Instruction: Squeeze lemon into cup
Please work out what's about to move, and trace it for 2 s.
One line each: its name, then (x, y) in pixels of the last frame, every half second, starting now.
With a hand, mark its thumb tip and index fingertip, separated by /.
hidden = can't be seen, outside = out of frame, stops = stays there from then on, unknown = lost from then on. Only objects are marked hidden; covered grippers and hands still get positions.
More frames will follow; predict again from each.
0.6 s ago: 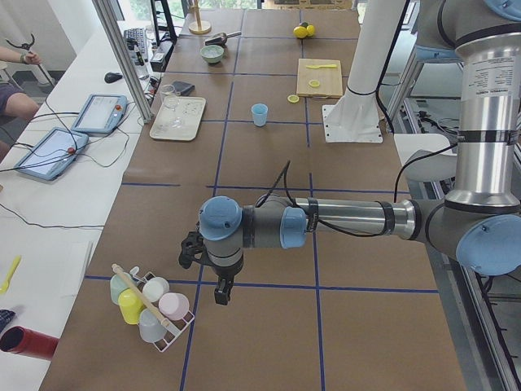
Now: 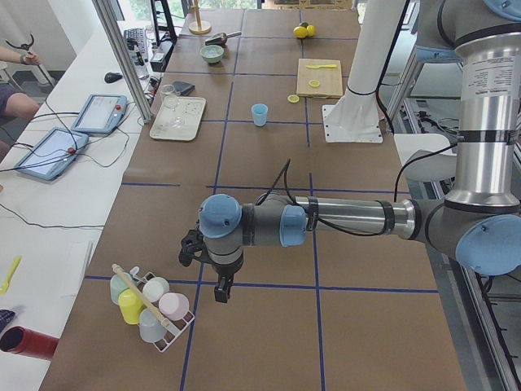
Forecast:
human hand on the left: (36, 54)/(39, 59) (34, 55)/(38, 60) (35, 58)/(38, 63) (38, 65)/(41, 70) (40, 68)/(43, 74)

